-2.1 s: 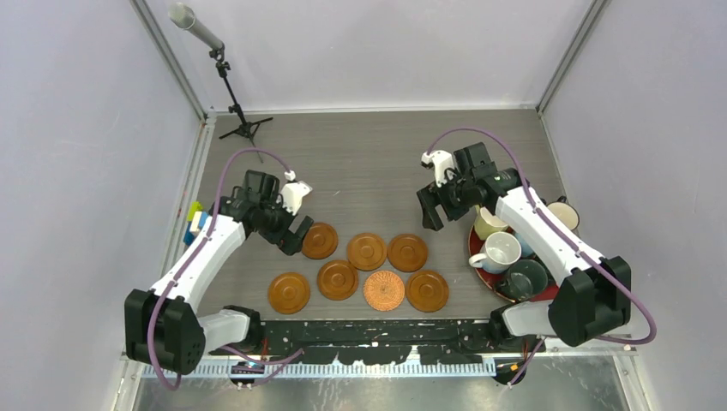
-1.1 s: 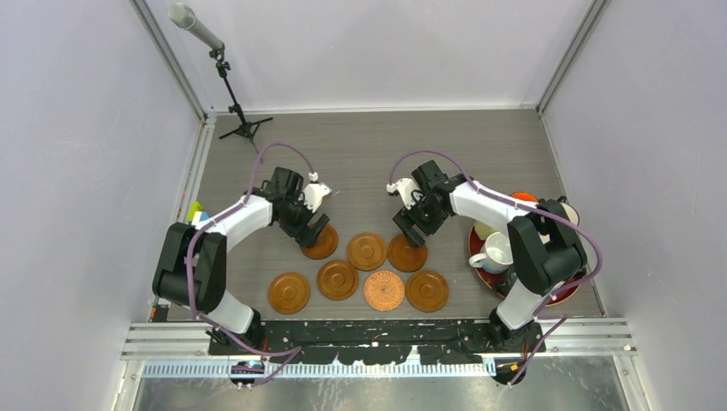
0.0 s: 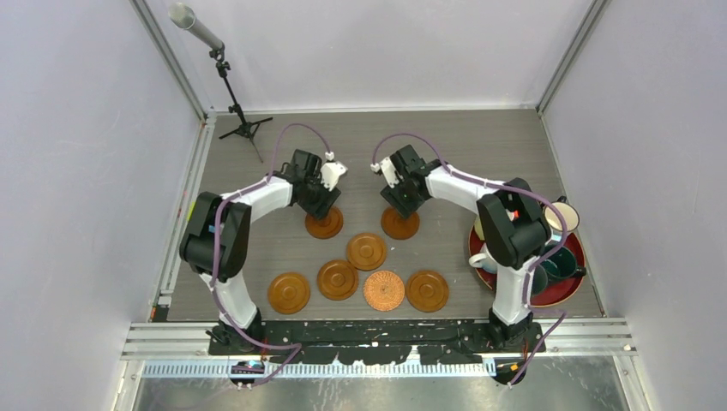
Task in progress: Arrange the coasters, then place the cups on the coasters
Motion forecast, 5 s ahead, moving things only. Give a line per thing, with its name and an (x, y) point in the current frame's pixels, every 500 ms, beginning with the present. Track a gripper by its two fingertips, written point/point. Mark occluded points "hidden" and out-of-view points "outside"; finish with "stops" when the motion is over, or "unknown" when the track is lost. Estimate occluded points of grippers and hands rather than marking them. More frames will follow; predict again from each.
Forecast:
brown wooden coaster: (324, 221) (327, 190) (334, 173) (341, 159) (345, 149) (348, 142) stops
brown wooden coaster: (400, 223) (397, 177) (396, 165) (396, 154) (393, 145) (390, 139) stops
robot's left gripper: (314, 205)/(325, 214) (316, 178)/(326, 184) (323, 161)/(334, 166) (326, 150)/(339, 157) (330, 134)/(345, 141) (331, 130)/(346, 136) (327, 121)/(346, 127) (315, 127)/(338, 141) (324, 214)/(341, 231) (342, 221)/(357, 241) (347, 226)/(361, 246)
robot's right gripper: (404, 215)/(416, 204) (400, 171)/(413, 162) (401, 162)/(413, 153) (398, 147)/(410, 139) (393, 140)/(406, 132) (390, 133)/(402, 124) (381, 130)/(395, 120) (401, 144)/(419, 126) (432, 242)/(445, 223) (436, 279)/(445, 259) (431, 283)/(438, 261)

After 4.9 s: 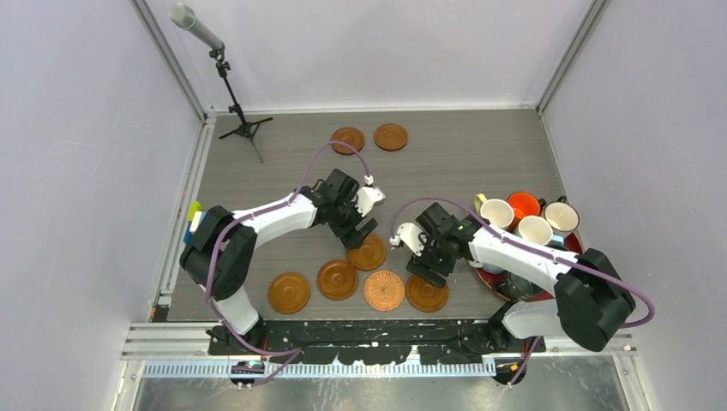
brown wooden coaster: (366, 251) (366, 252) (360, 243) (345, 221) (344, 200) (347, 186) stops
brown wooden coaster: (427, 291) (427, 292) (427, 286) (419, 248) (400, 199) (394, 184) (393, 180) stops
robot's left gripper: (346, 225)/(361, 245) (349, 230)/(363, 251) (349, 224)/(358, 235) (332, 208)/(341, 214) (330, 191)/(339, 195) (332, 179)/(342, 182) (332, 175)/(342, 178) (330, 174)/(346, 178) (297, 168)/(319, 180) (269, 246)/(288, 264) (267, 256)/(282, 278)
robot's right gripper: (431, 283)/(439, 261) (430, 283)/(438, 263) (429, 278)/(436, 261) (422, 239)/(432, 226) (403, 192)/(414, 181) (397, 176)/(408, 167) (396, 172)/(408, 163) (394, 174)/(407, 164) (367, 190)/(381, 174) (348, 247)/(357, 227) (341, 267)/(350, 246)

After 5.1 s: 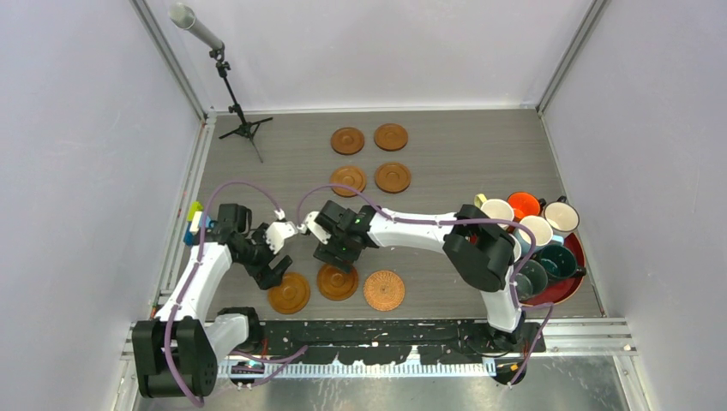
brown wooden coaster: (289, 293) (289, 293) (289, 293) (289, 293) (299, 280) (311, 264) (334, 240) (339, 234) stops
brown wooden coaster: (337, 279) (337, 279) (344, 271) (352, 261) (372, 248) (392, 235) (395, 234) stops
robot's left gripper: (267, 260)/(281, 282) (268, 259)/(280, 284) (274, 258)/(284, 284) (287, 262)/(293, 289) (291, 263)/(295, 283) (311, 244)/(315, 260) (336, 220)/(342, 234) (337, 214)/(345, 228) (337, 210)/(346, 228) (346, 202)/(358, 228) (376, 259)/(377, 288)
robot's right gripper: (341, 269)/(350, 248) (340, 275)/(350, 252) (342, 270)/(351, 253) (354, 253)/(363, 239) (376, 237)/(385, 224) (397, 228)/(406, 217) (400, 226)/(409, 216) (401, 225)/(411, 215) (401, 226)/(412, 215) (401, 217)/(417, 201) (428, 218)/(447, 205)

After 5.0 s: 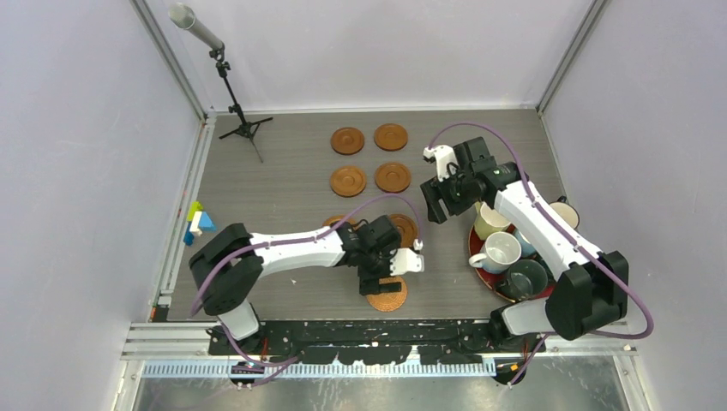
orange woven coaster: (386, 291) (387, 291) (375, 282) (369, 281) stops
robot's left gripper: (378, 263)/(378, 292) (379, 269)/(379, 294) (365, 261)/(366, 284) (360, 257)/(361, 286) (365, 239)/(368, 269) (356, 230)/(364, 258) (355, 228)/(364, 254) (368, 220)/(378, 244) (393, 209)/(406, 231) stops
robot's right gripper: (430, 218)/(449, 206) (433, 222)/(452, 210) (433, 224)/(452, 212) (431, 208)/(451, 196) (451, 200)/(472, 188) (463, 202)/(482, 190) (464, 210)/(474, 201) (467, 223)/(478, 208) (528, 204)/(549, 200) (581, 247)/(595, 249) (583, 254)/(594, 255)

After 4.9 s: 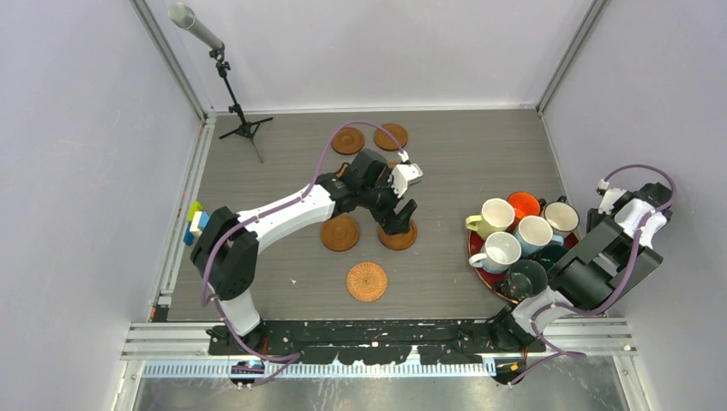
round red tray: (527, 255) (527, 255) (518, 251) (500, 238) (494, 233) stops
pale yellow mug: (493, 218) (493, 218) (485, 214) (465, 206) (458, 202) (458, 202) (456, 197) (440, 168) (379, 123) (349, 127) (345, 125)
white mug: (498, 252) (498, 252) (491, 248) (473, 238) (468, 234) stops
orange mug: (521, 209) (521, 209) (513, 205) (490, 194) (480, 191) stops
light blue mug: (533, 235) (533, 235) (524, 230) (505, 218) (498, 212) stops
cream mug with black rim: (559, 219) (558, 219) (547, 213) (525, 199) (517, 193) stops
dark green mug: (557, 263) (557, 263) (547, 257) (529, 242) (523, 236) stops
dark grey mug: (525, 279) (525, 279) (519, 274) (502, 262) (498, 257) stops
robot's left gripper: (396, 208)/(409, 230) (396, 208)/(409, 230) (395, 207)/(409, 229) (396, 201)/(409, 224) (413, 191)/(426, 214) (434, 201)/(443, 221) (438, 209)/(440, 213) (424, 185)/(427, 189) (354, 127)/(358, 130) (331, 139)/(335, 141) (335, 137)/(339, 139)
robot's right gripper: (585, 252)/(596, 254) (575, 260)/(582, 261) (571, 252)/(572, 252) (551, 236)/(552, 236) (535, 226)/(546, 227) (534, 211)/(561, 214) (533, 207)/(561, 210) (518, 187)/(544, 191) (488, 180)/(510, 182) (478, 180)/(499, 184) (477, 177)/(497, 182)

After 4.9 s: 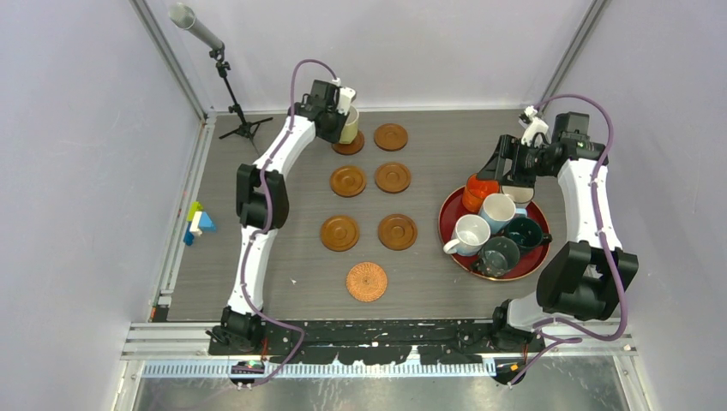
robot's left gripper: (334, 137)/(338, 139) (336, 138)/(340, 140) (336, 139)/(340, 140) (336, 139)/(340, 141) (334, 138)/(341, 141) (327, 134)/(345, 141) (318, 111)/(344, 126) (395, 201)/(412, 232) (434, 233)/(447, 256) (446, 238)/(455, 251) (451, 244)/(453, 247)
robot's right gripper: (477, 177)/(497, 182) (476, 177)/(495, 182) (475, 178)/(495, 182) (474, 179)/(493, 184) (474, 179)/(493, 184) (473, 179)/(492, 184) (474, 181)/(495, 186) (507, 179)/(528, 189) stops

